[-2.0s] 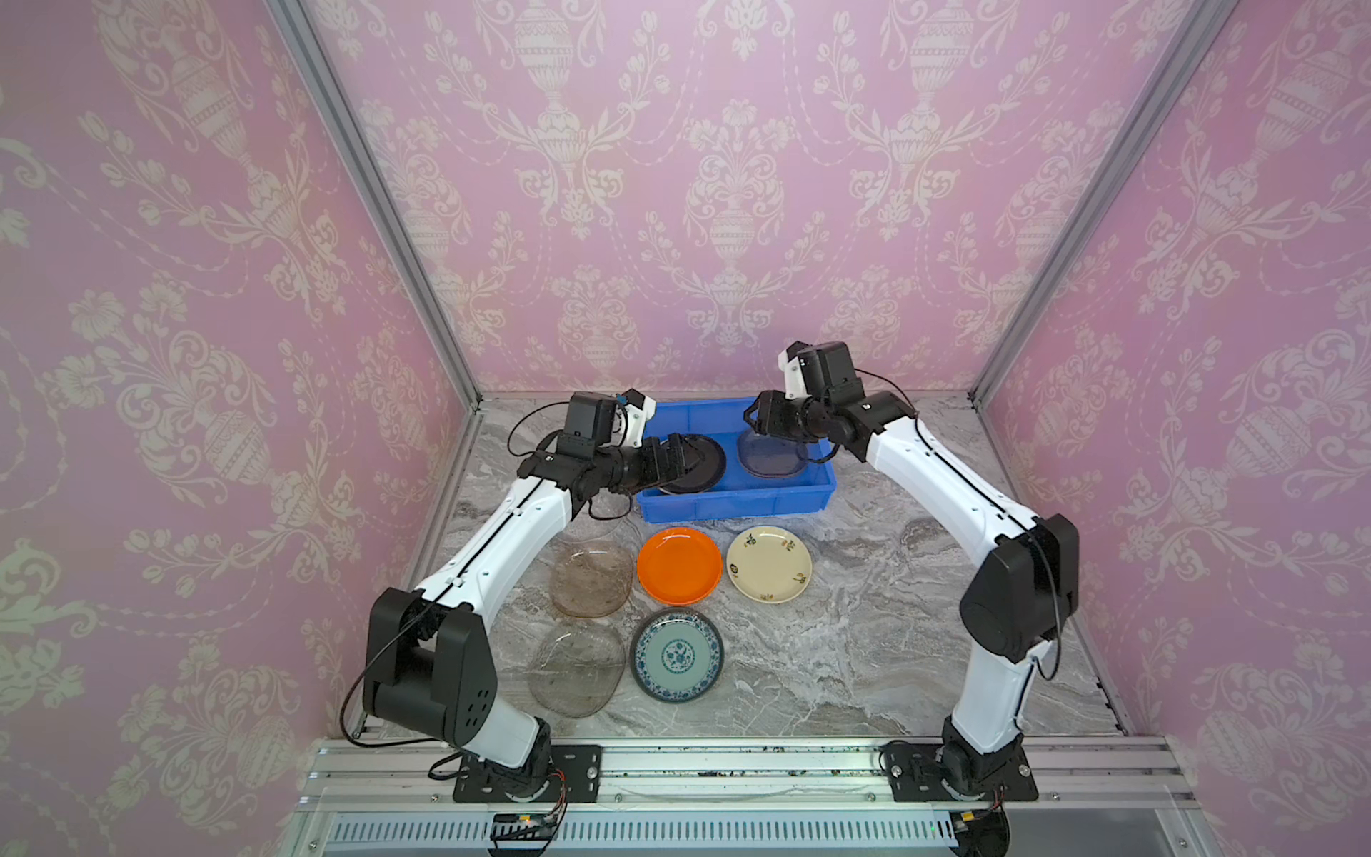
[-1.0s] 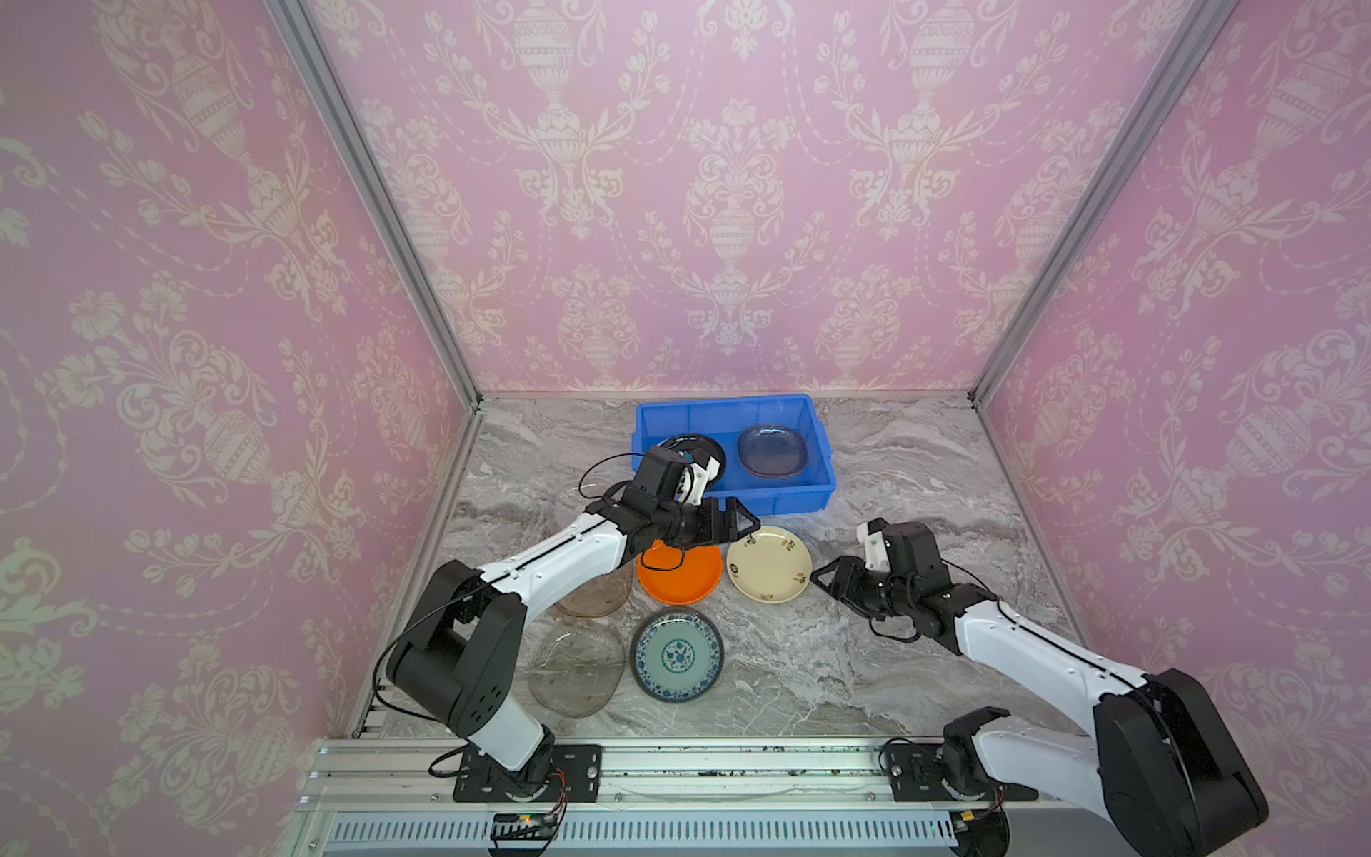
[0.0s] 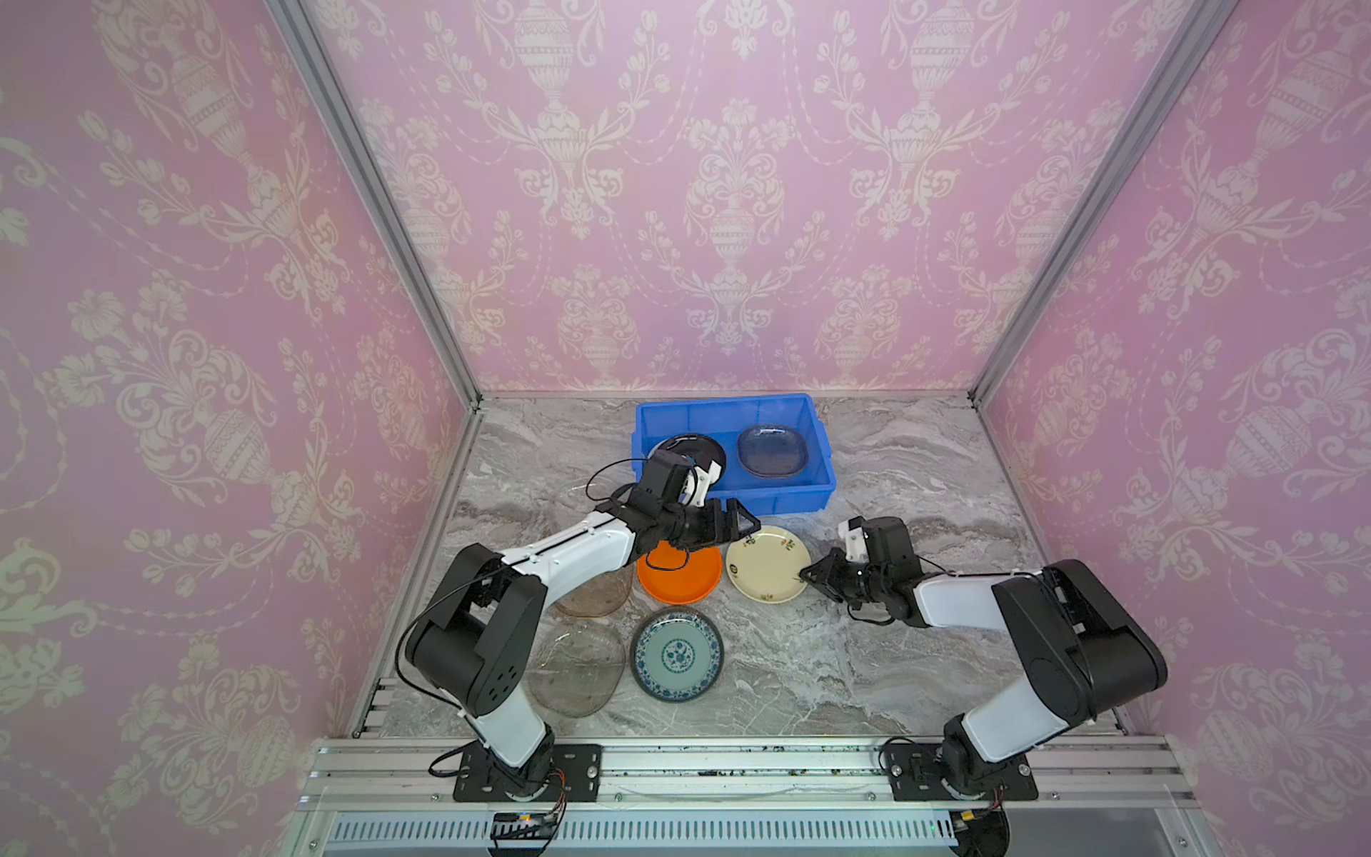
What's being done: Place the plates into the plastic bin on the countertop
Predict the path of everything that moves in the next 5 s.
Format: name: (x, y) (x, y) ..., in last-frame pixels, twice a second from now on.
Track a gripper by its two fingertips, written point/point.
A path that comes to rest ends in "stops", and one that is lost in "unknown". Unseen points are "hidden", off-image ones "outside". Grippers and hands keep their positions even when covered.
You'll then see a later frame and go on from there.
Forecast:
cream floral plate: (769, 563) (785, 531) (774, 469) (715, 444) (693, 447) stops
robot's left gripper: (727, 535)/(759, 527) (724, 528)/(757, 521) (681, 461)/(715, 452) (671, 456)/(705, 445) (669, 467)/(703, 456) (667, 468)/(701, 457) (666, 468)/(701, 457) (666, 471)/(701, 460) (665, 473)/(701, 462) (663, 497)/(702, 487) (661, 581)/(701, 571)
robot's right gripper: (801, 574)/(802, 575) (826, 562)/(826, 562) (819, 446)/(820, 446) (747, 443)/(748, 444) (722, 446)/(723, 446) (714, 447)/(723, 451) (721, 447)/(730, 450) (720, 454)/(722, 455) (716, 451)/(721, 453) (733, 433)/(749, 438) (734, 603)/(748, 604)

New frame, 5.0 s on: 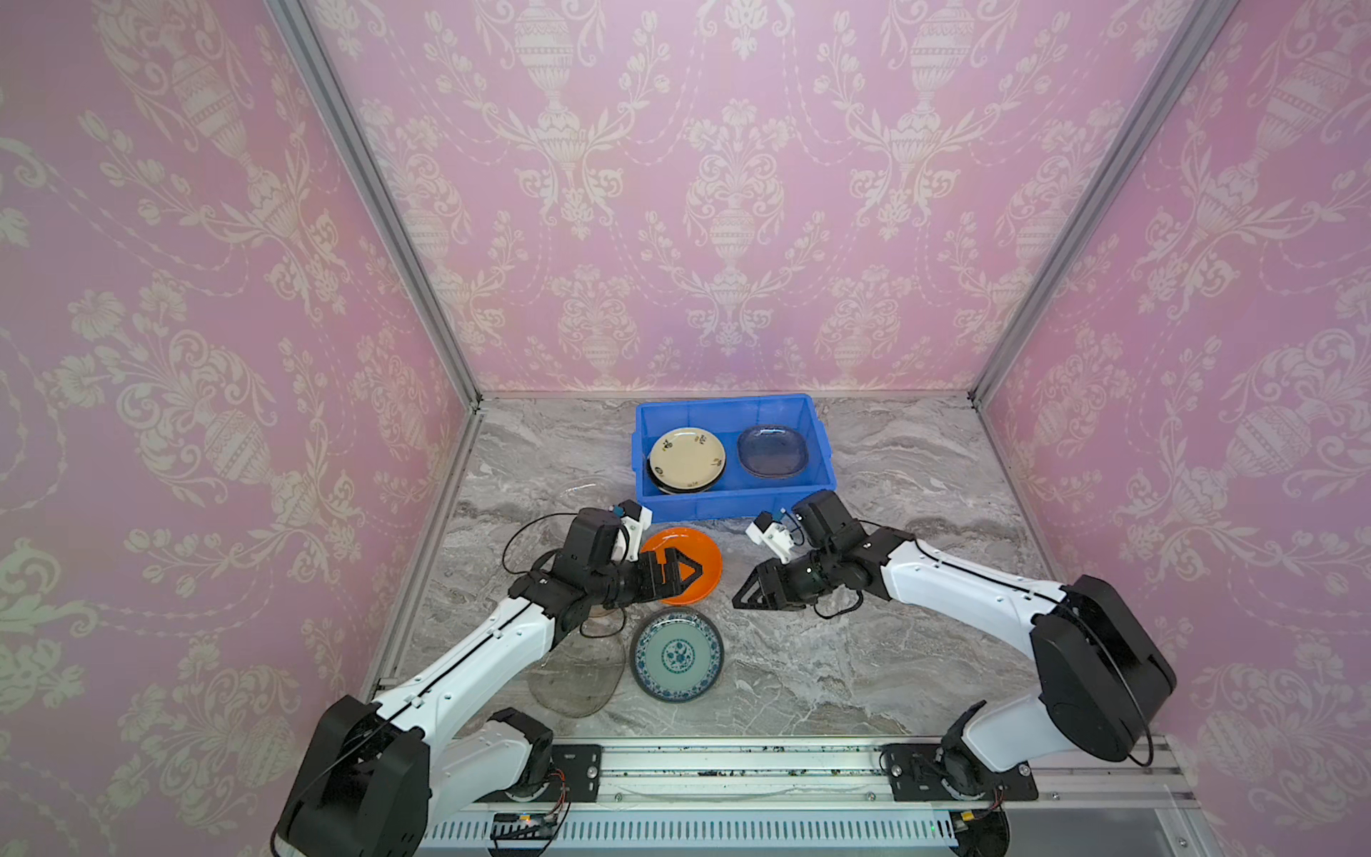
teal patterned plate: (677, 653) (677, 653) (678, 653) (689, 647) (729, 585) (728, 448) (703, 439) (688, 449) stops
robot's left gripper: (661, 581)/(701, 571) (663, 586)/(702, 574) (663, 588)/(701, 575) (663, 585)/(702, 572) (647, 497)/(687, 483) (628, 445)/(669, 428) (633, 449)/(672, 432) (633, 450)/(672, 433) (633, 455)/(672, 439) stops
robot's right gripper: (734, 603)/(748, 604) (714, 643)/(725, 645) (711, 643)/(715, 643) (718, 645)/(719, 645) (773, 575)/(774, 575) (761, 450)/(762, 450) (732, 437)/(733, 437) (720, 454)/(720, 454) (717, 456)/(720, 458) (720, 456)/(736, 462) (732, 433)/(754, 441)

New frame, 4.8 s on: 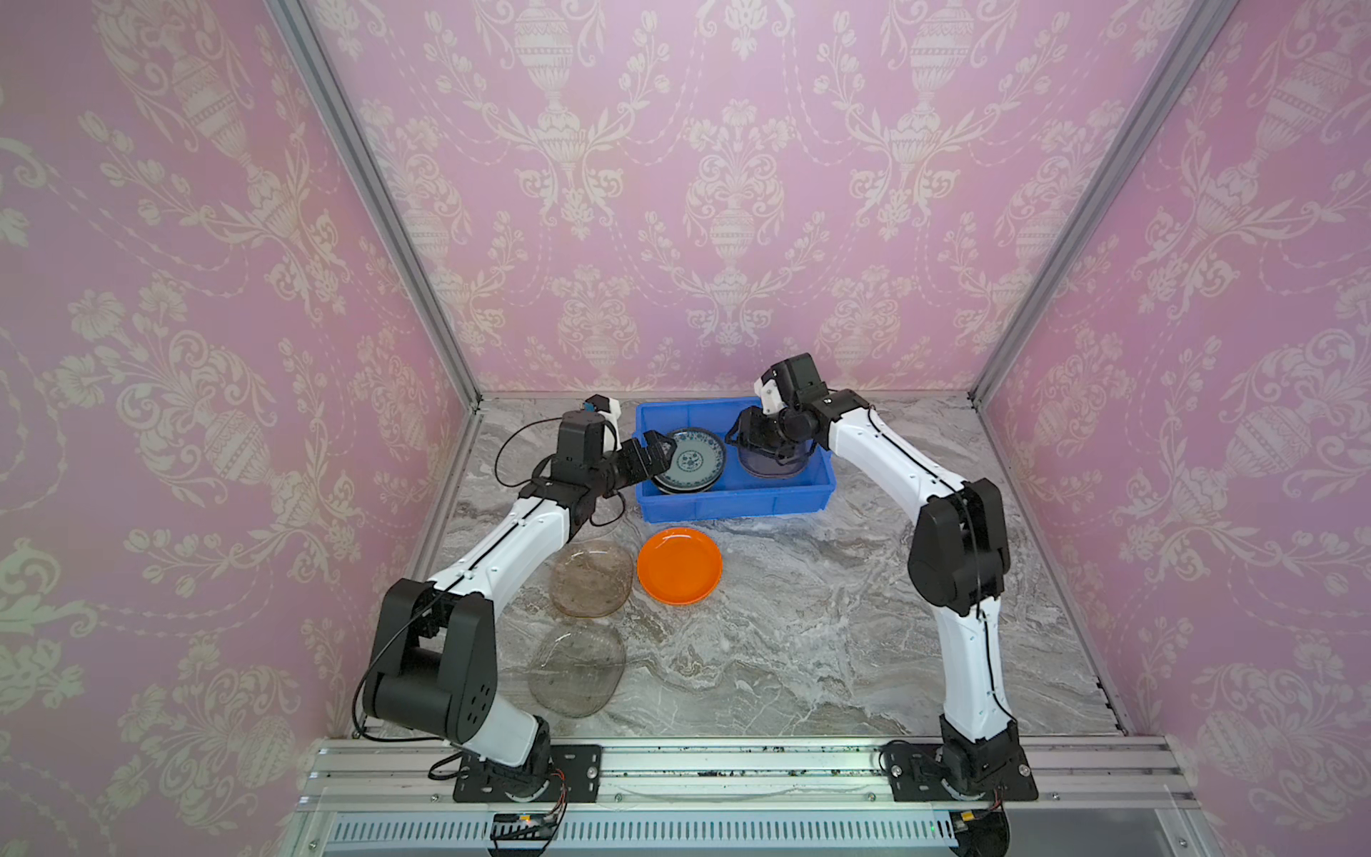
orange plate: (679, 566) (679, 566) (679, 566) (679, 566) (679, 566) (679, 566) (679, 559) (743, 506) (751, 455) (708, 440) (691, 452)
robot's right gripper: (726, 439)/(746, 446) (753, 455)/(784, 462) (793, 508)/(819, 524) (766, 559)/(783, 578) (736, 570)/(747, 580) (713, 560)/(720, 567) (713, 565)/(714, 566) (766, 575)/(767, 575) (789, 420)/(790, 421) (735, 434)/(736, 435) (714, 449)/(717, 451)

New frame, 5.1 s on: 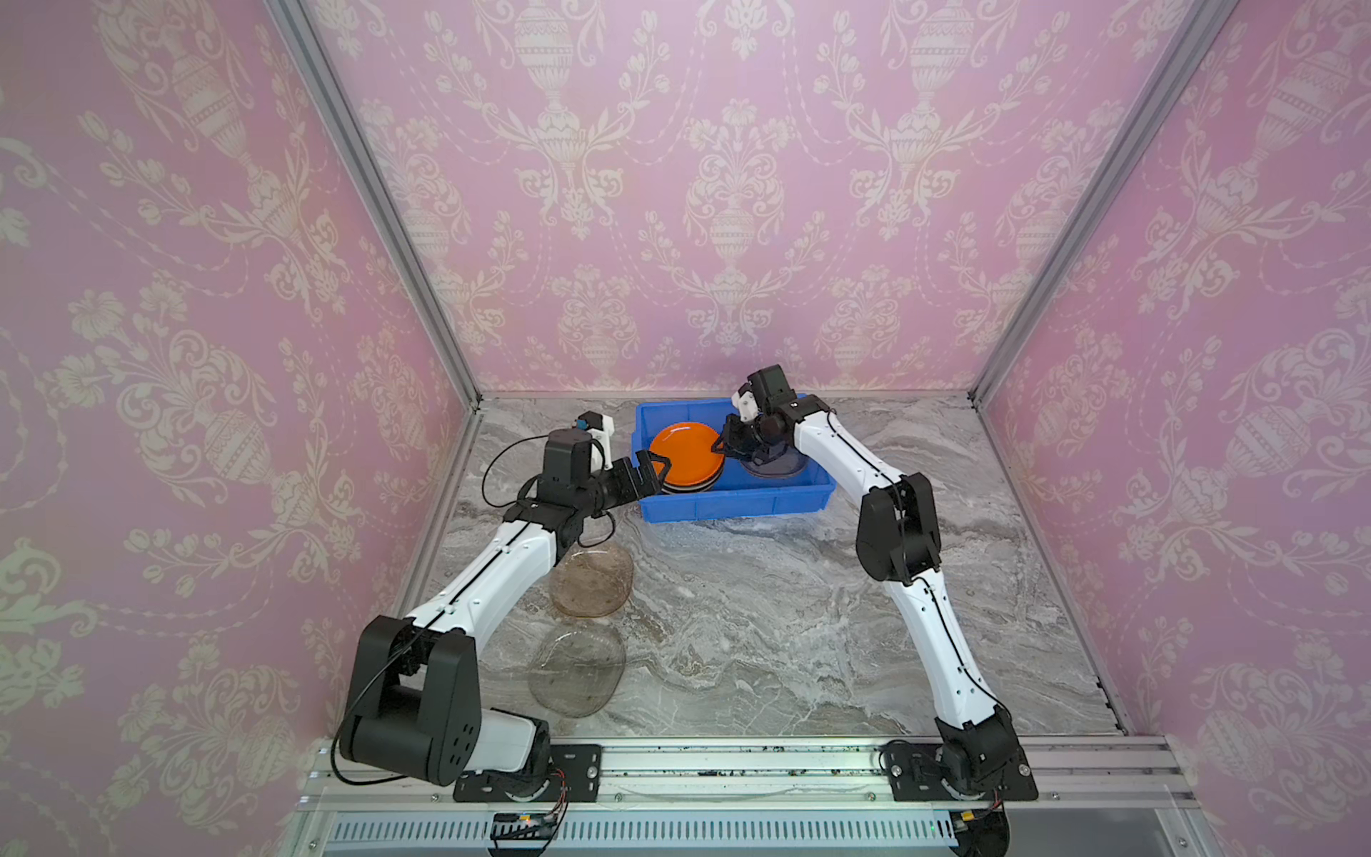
clear glass plate: (591, 512) (591, 512) (591, 512) (591, 512) (591, 512) (591, 512) (591, 512) (591, 512) (591, 512) (587, 507) (562, 450)
robot's left gripper: (629, 478)/(669, 463) (593, 479)/(636, 461) (517, 512)/(554, 481) (520, 519)/(551, 489) (524, 518)/(553, 488) (526, 519)/(555, 490) (538, 523)/(553, 507) (544, 532)/(556, 519) (552, 533)/(557, 526) (553, 524)/(554, 523) (525, 468)/(527, 467)
robot's right gripper: (713, 449)/(720, 451) (719, 430)/(737, 435) (743, 413)/(757, 415) (734, 445)/(735, 445) (727, 444)/(729, 444) (723, 449)/(725, 450) (733, 400)/(739, 403) (735, 398)/(740, 400) (736, 414)/(741, 416) (740, 423)/(746, 426) (775, 428)/(780, 430)

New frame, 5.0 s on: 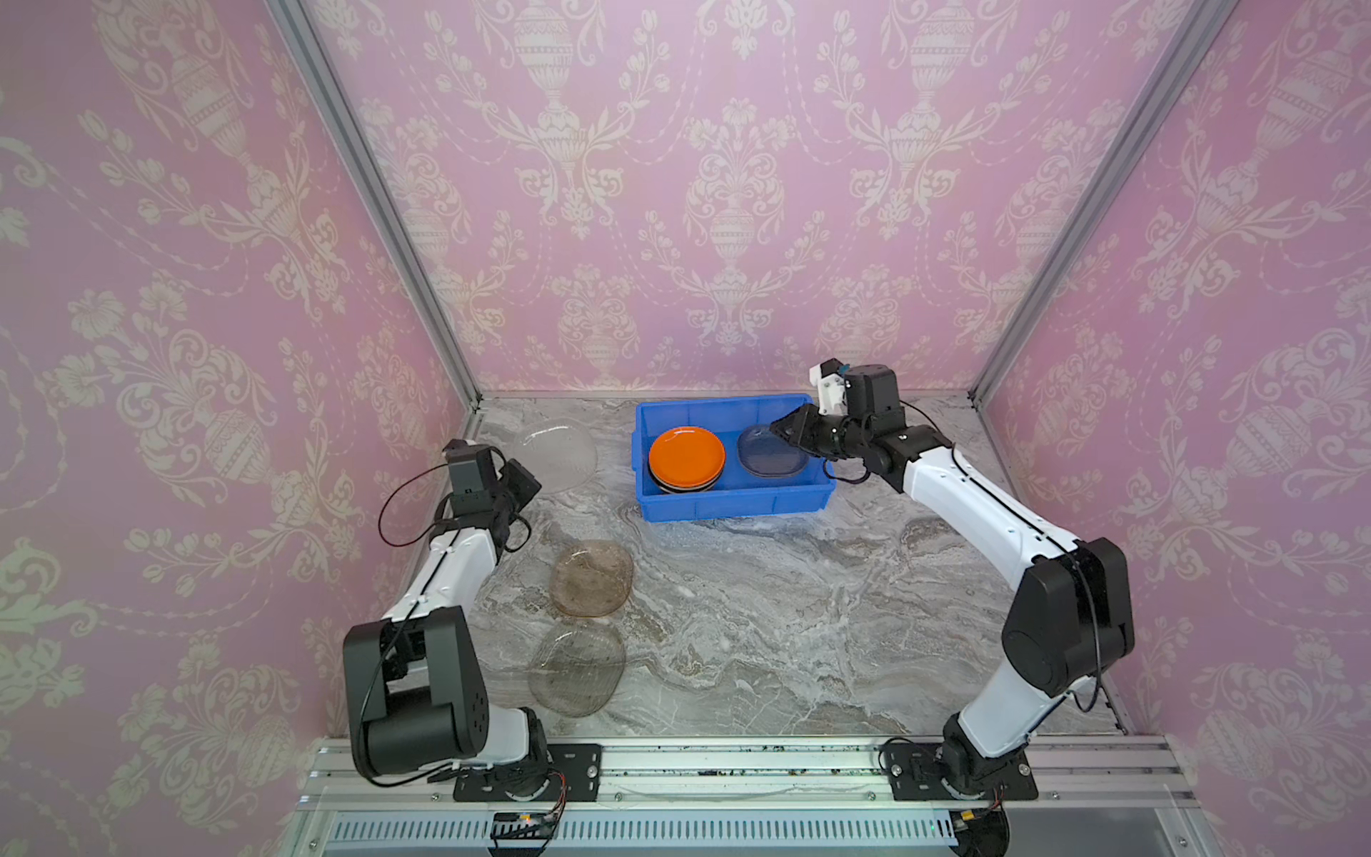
clear glass plate: (557, 458) (651, 392) (735, 420) (770, 433) (783, 439) stops
robot's left gripper: (525, 479)/(526, 478) (619, 389)/(620, 388) (699, 431)/(700, 430) (745, 447)/(746, 446) (752, 448)/(753, 448) (740, 455)/(767, 437) (763, 414)/(796, 396) (665, 432)/(708, 422) (572, 537)/(607, 513) (563, 567)/(587, 537) (557, 568)/(579, 538)
robot's right gripper: (771, 426)/(777, 429) (820, 438)/(826, 441) (830, 456)/(836, 460) (828, 456)/(833, 460) (824, 456)/(828, 460) (819, 458)/(824, 462) (811, 449)/(816, 454) (724, 518)/(737, 518) (660, 566)/(674, 566) (642, 593)/(653, 592) (630, 588)/(642, 588)

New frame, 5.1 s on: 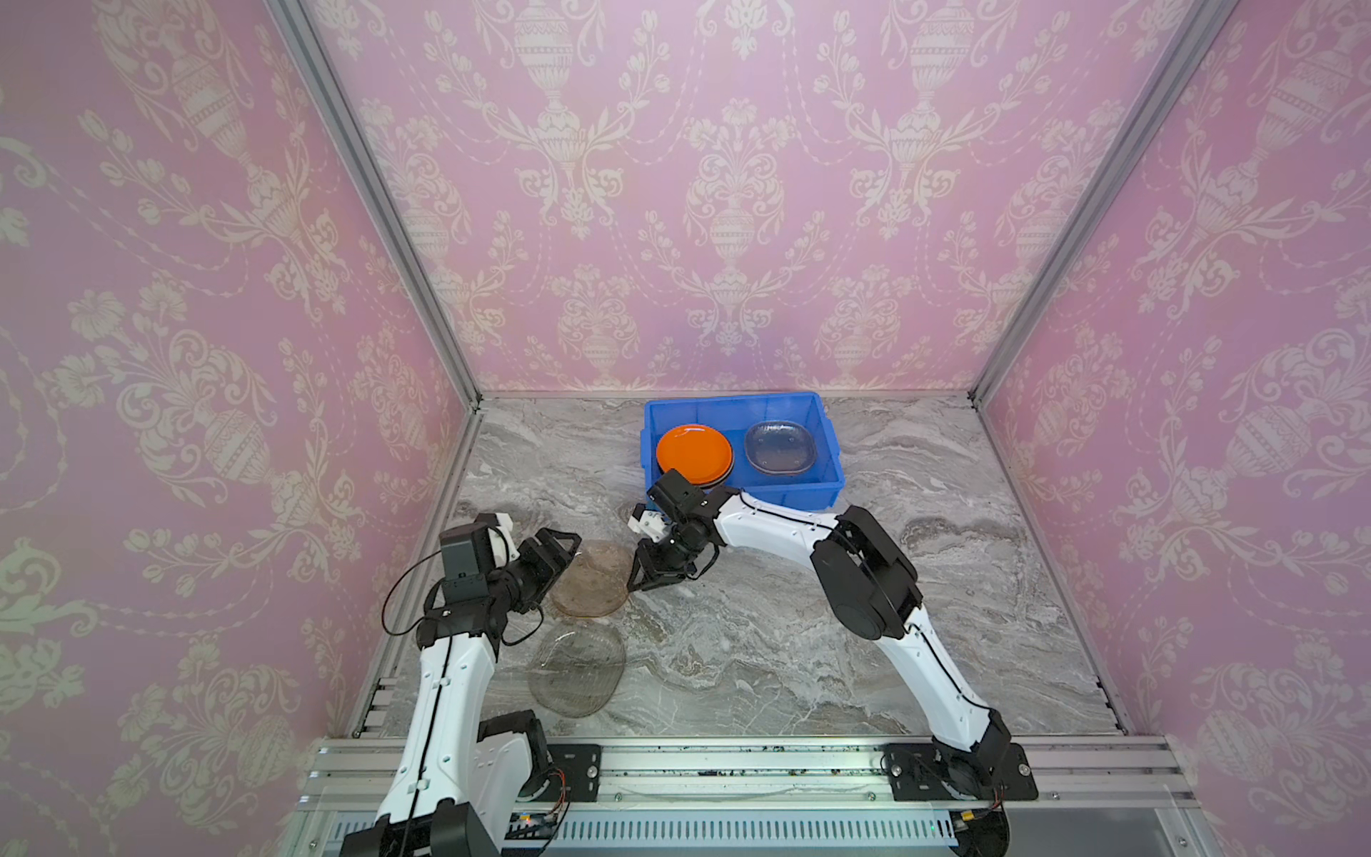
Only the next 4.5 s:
brown tinted glass plate: (591, 578) (587, 583) (578, 555) (598, 510) (610, 503) (623, 497) (653, 477) (716, 434) (773, 421) (785, 433)
robot's left gripper: (557, 569)/(579, 539) (556, 570)/(578, 540) (545, 559)/(569, 528) (523, 528)/(550, 504) (545, 516)/(566, 499) (579, 506)/(586, 501) (605, 487)/(606, 487) (679, 428)/(681, 427) (744, 409)/(745, 409) (755, 420)/(756, 420)
robot's right gripper: (629, 589)/(641, 588) (626, 583)/(628, 583) (613, 554)/(613, 554) (634, 513)/(634, 513) (649, 490)/(649, 490) (661, 495)/(661, 495) (680, 483)/(695, 485) (807, 412)/(824, 422) (837, 431)/(854, 442) (849, 432)/(865, 444)

